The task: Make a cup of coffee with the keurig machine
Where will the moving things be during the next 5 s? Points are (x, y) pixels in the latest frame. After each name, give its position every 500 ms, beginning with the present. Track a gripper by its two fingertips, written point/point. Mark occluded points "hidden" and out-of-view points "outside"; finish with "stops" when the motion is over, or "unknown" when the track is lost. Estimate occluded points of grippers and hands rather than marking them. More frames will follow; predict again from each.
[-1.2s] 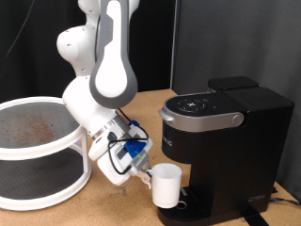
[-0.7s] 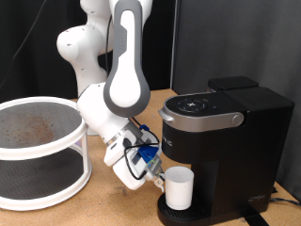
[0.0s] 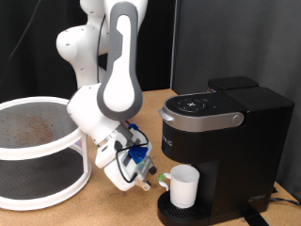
white robot gripper: (149, 186)/(154, 172) (132, 177)/(140, 157) (127, 165)/(136, 144) (133, 148)/(142, 127) (143, 130)/(149, 108) (150, 107)/(153, 86) (156, 81)/(155, 60) (152, 77)/(160, 56) (151, 78)/(158, 56) (155, 71)/(162, 53) (166, 64)/(168, 50)

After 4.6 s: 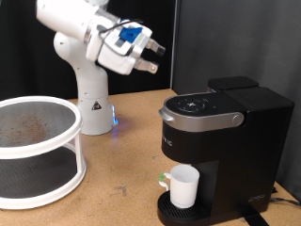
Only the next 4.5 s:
white robot gripper: (156, 69)/(163, 52) (169, 63)/(169, 50) (184, 56)/(176, 45) (199, 52)/(186, 43) (210, 56)/(194, 47) (212, 63)/(191, 57) (206, 74)/(186, 69) (201, 85)/(186, 79) (198, 94)/(188, 90) (195, 103)/(189, 100)

